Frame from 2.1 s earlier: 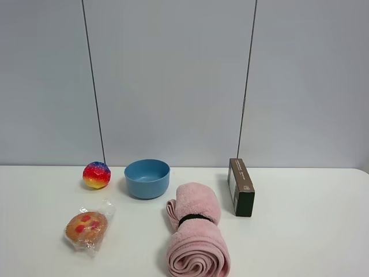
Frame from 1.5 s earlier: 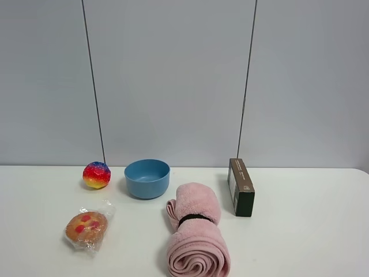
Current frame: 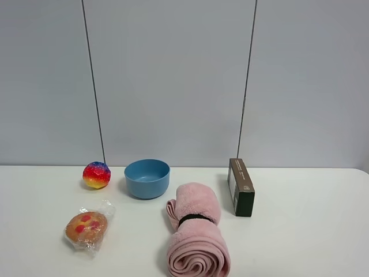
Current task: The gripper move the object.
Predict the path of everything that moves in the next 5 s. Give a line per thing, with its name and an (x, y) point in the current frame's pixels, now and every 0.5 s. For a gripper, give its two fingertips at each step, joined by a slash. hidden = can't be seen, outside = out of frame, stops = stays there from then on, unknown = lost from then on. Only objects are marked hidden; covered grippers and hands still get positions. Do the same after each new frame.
plastic-wrapped pastry: (87, 228) (87, 228) (87, 228) (87, 228) (87, 228) (87, 228) (89, 226) (95, 225) (99, 223) (104, 152) (143, 95)
black robot gripper: outside outside (110, 53)/(159, 59) (90, 101)/(141, 99) (58, 183)/(110, 165) (47, 230)/(98, 204) (55, 244)/(101, 217) (72, 245)/(108, 221) (85, 240)/(110, 220) (92, 166)/(113, 149) (131, 105)/(152, 93)

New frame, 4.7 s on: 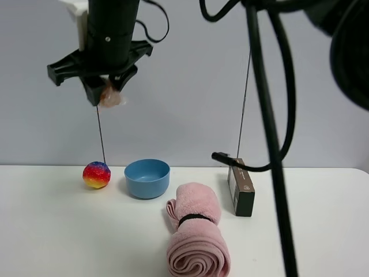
plastic-wrapped pastry: (108, 93) (170, 97) (208, 144) (211, 164) (212, 169) (212, 173) (212, 177) stops
black robot gripper: (95, 106)/(117, 91) (158, 106)/(178, 95) (197, 153)/(214, 143) (201, 173)/(217, 163) (202, 178)/(217, 167) (199, 178)/(219, 165) (198, 158)/(224, 144) (204, 71)/(237, 61) outside outside outside

